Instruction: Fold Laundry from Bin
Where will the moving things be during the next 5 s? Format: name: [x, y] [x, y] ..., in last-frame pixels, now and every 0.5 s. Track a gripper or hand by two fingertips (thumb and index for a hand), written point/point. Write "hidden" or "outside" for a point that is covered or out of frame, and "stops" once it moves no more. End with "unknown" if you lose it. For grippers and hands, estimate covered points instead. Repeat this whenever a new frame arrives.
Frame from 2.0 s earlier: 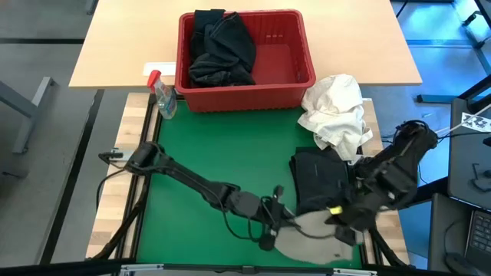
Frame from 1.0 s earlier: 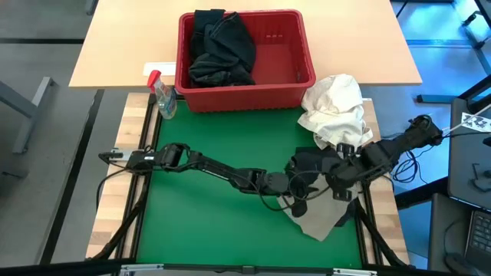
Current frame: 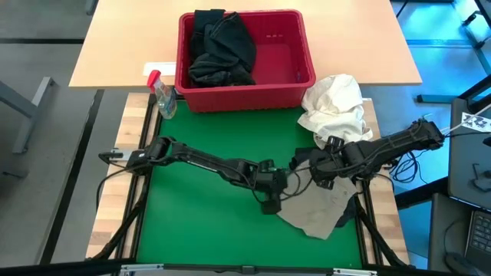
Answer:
folded beige shorts: [317, 200] [314, 201] [309, 210] [306, 211] [304, 216] [303, 214] [302, 211] stops
left gripper: [294, 173]/[290, 193] [281, 192]/[277, 202] [273, 219]/[270, 227] [261, 216]/[259, 228] [249, 217]/[250, 229] [245, 218]/[248, 230] [246, 219]/[249, 230] [257, 213]/[261, 226] [268, 206]/[272, 220] [279, 199]/[284, 214] [287, 190]/[290, 201]
right gripper: [311, 166]/[312, 169] [322, 177]/[323, 180] [315, 202]/[315, 205] [312, 201]/[313, 204] [313, 204]/[315, 206] [318, 190]/[318, 196] [321, 199]/[319, 209] [316, 212]/[312, 222] [316, 208]/[315, 219] [315, 203]/[317, 216] [318, 204]/[321, 218]

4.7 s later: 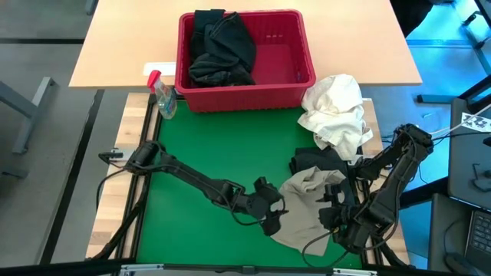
folded beige shorts: [302, 211] [302, 209] [302, 206] [302, 204] [302, 205] [295, 205] [285, 206] [284, 211] [284, 214] stops
left gripper: [283, 196]/[288, 212] [290, 185]/[291, 194] [295, 174]/[295, 179] [298, 166]/[298, 169] [297, 165]/[297, 168] [290, 172]/[290, 175] [279, 183]/[279, 186] [278, 194]/[278, 197] [277, 201]/[277, 204] stops
right gripper: [315, 202]/[318, 215] [319, 205]/[322, 221] [321, 206]/[324, 223] [321, 206]/[324, 223] [320, 206]/[323, 223] [319, 204]/[320, 221] [314, 197]/[312, 214] [306, 186]/[305, 203] [300, 179]/[299, 196] [296, 177]/[298, 192] [293, 177]/[295, 185]

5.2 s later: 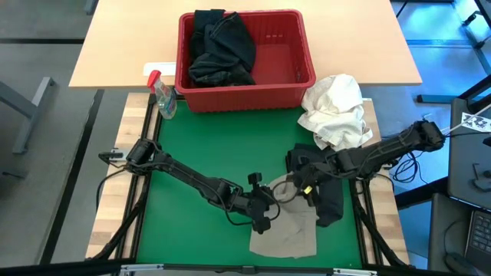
folded beige shorts: [284, 216] [287, 219] [296, 219] [312, 211] [316, 196] [311, 187] [311, 183] [311, 183] [315, 182] stops
left gripper: [275, 203]/[275, 206] [276, 211]/[276, 214] [283, 213]/[283, 216] [296, 200]/[296, 203] [306, 172]/[304, 179] [304, 151]/[300, 163] [280, 159]/[278, 169] [244, 192]/[243, 201] [239, 203]/[240, 212] [241, 199]/[243, 209] [239, 193]/[241, 203]
right gripper: [292, 178]/[293, 182] [294, 189]/[295, 192] [306, 197]/[307, 200] [326, 188]/[327, 191] [328, 165]/[329, 169] [321, 156]/[322, 162] [314, 155]/[315, 167] [287, 160]/[286, 175] [285, 161]/[286, 173] [289, 164]/[288, 177] [289, 163]/[287, 176]

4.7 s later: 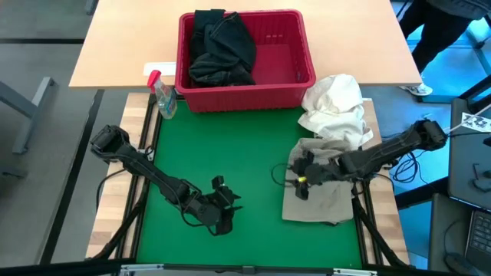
left gripper: [241, 197]/[243, 207] [238, 191]/[240, 201] [236, 184]/[237, 194] [232, 164]/[233, 174] [222, 130]/[222, 140] [209, 109]/[208, 119] [203, 95]/[201, 105] [197, 81]/[194, 91] [204, 78]/[200, 88] [210, 76]/[205, 85] [211, 78]/[206, 86]
right gripper: [288, 167]/[286, 181] [289, 160]/[288, 172] [291, 154]/[290, 164] [292, 139]/[287, 148] [288, 107]/[280, 117] [273, 69]/[267, 78] [250, 55]/[255, 65] [248, 55]/[254, 64] [235, 66]/[241, 75] [225, 74]/[232, 83] [229, 69]/[237, 78]
hand on the right: outside outside outside outside outside outside [268, 223]/[279, 208] [268, 218]/[278, 203] [261, 244]/[270, 229] [255, 261]/[263, 246] [251, 240]/[261, 225]

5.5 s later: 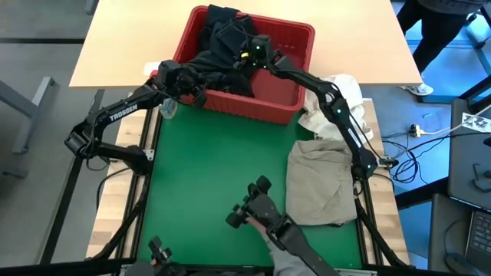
dark denim shorts: [223, 49] [224, 49] [224, 49] [224, 49] [232, 41] [243, 36] [256, 55] [274, 122] [309, 192] [287, 191] [256, 180]
left gripper: [211, 80]/[206, 87] [211, 80]/[207, 87] [212, 80]/[207, 87] [212, 80]/[207, 87] [212, 80]/[207, 87] [210, 80]/[207, 88] [206, 80]/[205, 89] [197, 93]/[198, 102] [194, 109]/[195, 118] [203, 118]/[204, 126] [209, 122]/[211, 130]
right gripper: [234, 65]/[242, 74] [233, 67]/[240, 73] [232, 68]/[237, 73] [232, 70]/[234, 72] [238, 52]/[240, 55] [260, 36]/[261, 40] [292, 42]/[293, 46] [329, 99]/[330, 104] [361, 159]/[361, 164] [320, 186]/[321, 190] [264, 187]/[266, 190]
hand on the right: [246, 219]/[259, 204] [248, 215]/[260, 199] [250, 212]/[262, 195] [252, 209]/[264, 190] [278, 219]/[293, 201] [310, 242]/[326, 228] outside outside outside outside outside

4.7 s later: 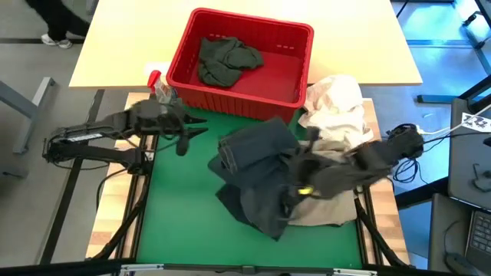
dark denim shorts: [261, 176] [252, 183] [247, 181] [246, 179] [242, 180] [233, 182] [229, 183] [224, 184] [222, 185] stops
left gripper: [207, 120]/[209, 129] [209, 123]/[213, 131] [204, 132]/[206, 140] [213, 159]/[211, 170] [223, 185]/[219, 194] [220, 198]/[218, 201] [215, 201]/[214, 204] [211, 203]/[209, 206] [206, 200]/[205, 209] [202, 193]/[203, 209] [201, 192]/[202, 206]
right gripper: [285, 195]/[287, 198] [250, 182]/[252, 186] [237, 159]/[239, 166] [244, 156]/[246, 166] [262, 204]/[266, 215] [279, 196]/[280, 211] [284, 181]/[284, 195] [289, 166]/[288, 180] [288, 162]/[284, 176] [270, 186]/[266, 201] [253, 209]/[254, 225]

